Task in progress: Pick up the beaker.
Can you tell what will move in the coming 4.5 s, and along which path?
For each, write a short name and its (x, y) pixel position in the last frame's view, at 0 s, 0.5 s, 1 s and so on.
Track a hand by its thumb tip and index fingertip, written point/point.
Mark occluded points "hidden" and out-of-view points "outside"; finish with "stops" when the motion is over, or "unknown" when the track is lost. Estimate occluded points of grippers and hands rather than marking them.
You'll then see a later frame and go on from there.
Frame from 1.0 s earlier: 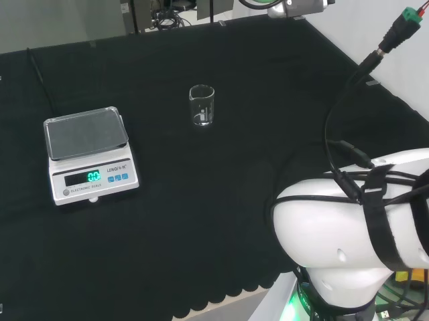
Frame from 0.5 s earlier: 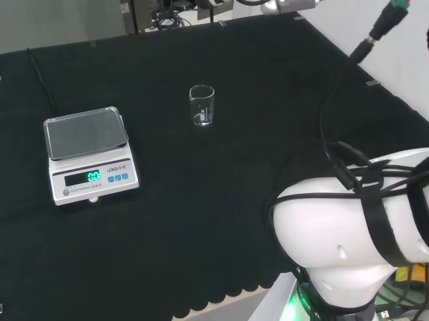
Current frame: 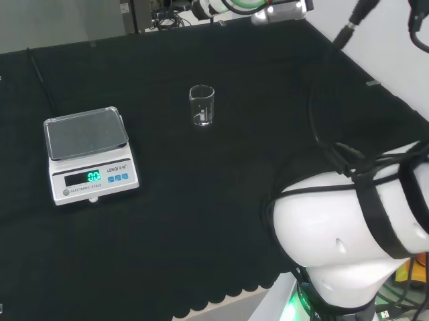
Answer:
white and silver robot hand: (194, 10)/(253, 20) (191, 33)/(240, 45) (192, 52)/(235, 65) (192, 67)/(232, 76) (187, 79)/(225, 87) (181, 92)/(218, 97) (185, 100)/(220, 103) (190, 107)/(221, 107) (194, 110)/(220, 107) (194, 109)/(219, 106)

